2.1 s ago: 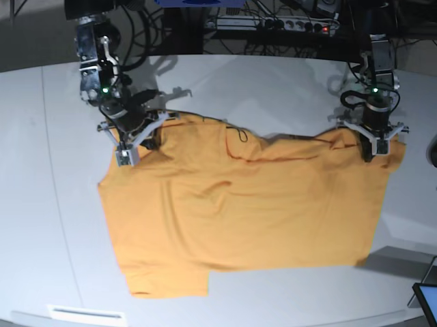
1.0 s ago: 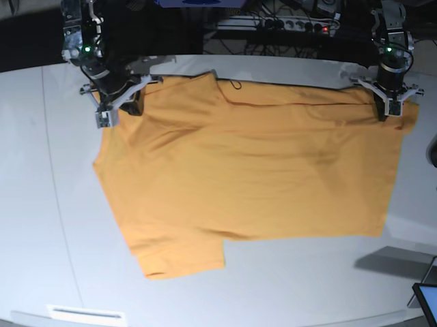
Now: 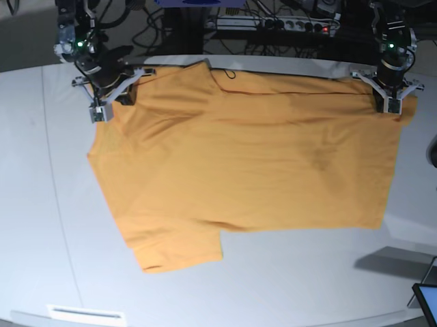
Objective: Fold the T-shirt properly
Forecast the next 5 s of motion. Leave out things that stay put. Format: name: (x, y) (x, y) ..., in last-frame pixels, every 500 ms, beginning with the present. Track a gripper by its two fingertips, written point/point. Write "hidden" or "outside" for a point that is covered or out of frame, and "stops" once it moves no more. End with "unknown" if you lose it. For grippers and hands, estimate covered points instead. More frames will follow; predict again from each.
orange T-shirt: (242, 158) (226, 154) stops
robot's left gripper: (378, 106)/(378, 106) (388, 126)/(388, 126) (396, 127)/(396, 127) (392, 119)/(392, 119) (393, 119)/(393, 119) (400, 149)/(399, 149) (416, 175)/(395, 178) (402, 187)/(381, 187) (410, 201)/(389, 201) (415, 206)/(394, 200) (424, 208)/(412, 192)
robot's right gripper: (124, 96)/(123, 96) (113, 97)/(113, 97) (118, 96)/(118, 96) (118, 96)/(117, 96) (117, 122)/(117, 122) (101, 179)/(100, 179) (113, 203)/(91, 206) (110, 216)/(90, 219) (114, 210)/(95, 213) (114, 213)/(95, 216) (114, 208)/(95, 211)

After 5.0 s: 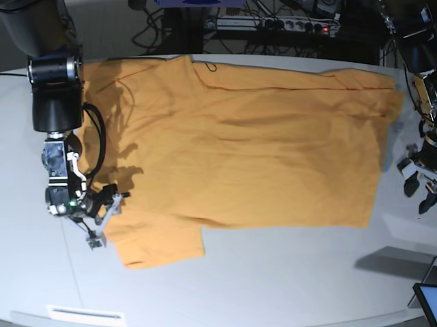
robot's left gripper: (424, 208)/(412, 192) (421, 223)/(404, 208) (408, 217)/(382, 206) (396, 210)/(377, 198) (407, 205)/(386, 194) outside/(421, 175) outside outside stops
robot's right gripper: (114, 208)/(95, 211) (114, 207)/(95, 210) (115, 205)/(97, 208) (117, 204)/(98, 207) (117, 204)/(98, 207) (117, 203)/(98, 206) (114, 207)/(95, 210) (108, 208)/(89, 211) (95, 210)/(78, 210) (100, 209)/(86, 205) (102, 209)/(88, 204)

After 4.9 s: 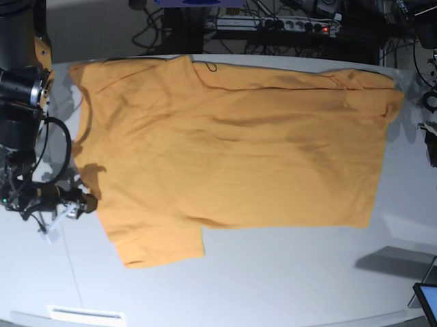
robot's left gripper: outside/(435, 164) outside/(435, 165) outside/(433, 167) (429, 168)/(409, 164) (425, 200)/(403, 199) (416, 208)/(395, 213) (399, 180)/(379, 185) (398, 186)/(376, 188) (388, 206)/(364, 206) (376, 202)/(352, 203) (363, 206)/(338, 206)
robot's right gripper: (95, 208)/(82, 204) (107, 207)/(93, 203) (118, 206)/(105, 202) (111, 198)/(110, 198) (112, 196)/(111, 196) (112, 196)/(111, 196) (111, 195)/(111, 195) (111, 194)/(111, 194) (112, 194)/(111, 193) stops

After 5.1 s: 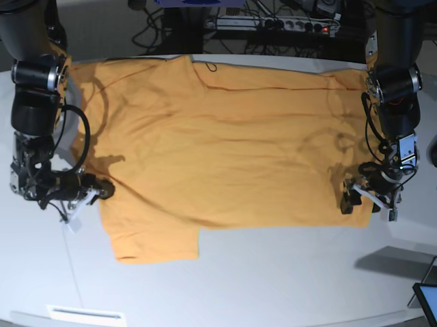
orange T-shirt: (226, 154) (226, 153) (226, 152) (238, 150) (239, 156) (236, 172) (231, 170) (232, 164) (233, 161) (232, 154) (230, 147)
robot's left gripper: (362, 206)/(338, 207) (353, 206)/(342, 206) (362, 199)/(360, 199) (372, 210)/(371, 210) (372, 225)/(371, 225) (365, 236)/(364, 236) (366, 227)/(365, 227) (367, 223)/(365, 222) (372, 210)/(371, 209) (378, 193)/(377, 192) (378, 181)/(377, 181)
robot's right gripper: (111, 191)/(110, 190) (111, 191)/(111, 191) (111, 191)/(111, 191) (121, 193)/(121, 193) (119, 223)/(119, 222) (106, 231)/(106, 231) (98, 231)/(97, 231) (98, 225)/(97, 225) (98, 217)/(97, 217) (90, 207)/(89, 207) (89, 191)/(89, 191)

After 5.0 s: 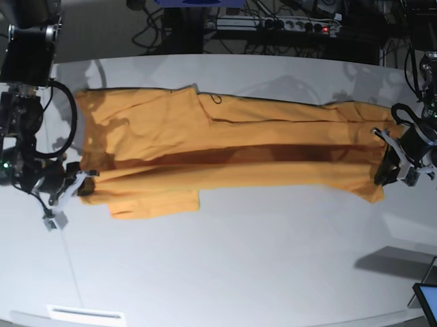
orange T-shirt: (229, 146) (227, 140) (229, 136) stops
robot's left gripper: (379, 182)/(377, 181) (384, 163)/(383, 162) (385, 141)/(383, 140) (410, 169)/(380, 150) (421, 202)/(388, 189) (428, 218)/(396, 212) (421, 206)/(389, 200) stops
robot's right gripper: (88, 190)/(87, 190) (92, 174)/(91, 174) (97, 161)/(96, 161) (111, 162)/(77, 163) (95, 196)/(59, 196) (115, 189)/(81, 190) (133, 199)/(100, 199) (148, 193)/(115, 195) (153, 198)/(120, 199) (150, 195)/(127, 196) (137, 191)/(137, 191)

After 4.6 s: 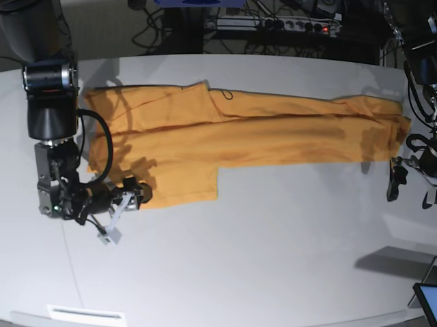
robot's left gripper: (421, 205)/(389, 198) (421, 205)/(390, 198) (418, 198)/(387, 191) (419, 200)/(387, 193) (419, 200)/(387, 193) (416, 200)/(385, 192) (399, 197)/(367, 187) (396, 193)/(365, 180) (388, 193)/(356, 182) (387, 198)/(356, 186) (387, 199)/(355, 187)
robot's right gripper: (148, 195)/(128, 196) (137, 190)/(136, 190) (137, 208)/(137, 209) (132, 228)/(131, 228) (122, 199)/(122, 199) (124, 188)/(124, 188) (130, 179)/(129, 179) (132, 160)/(131, 160) (135, 142)/(135, 143) (134, 118)/(134, 118) (144, 110)/(126, 115)

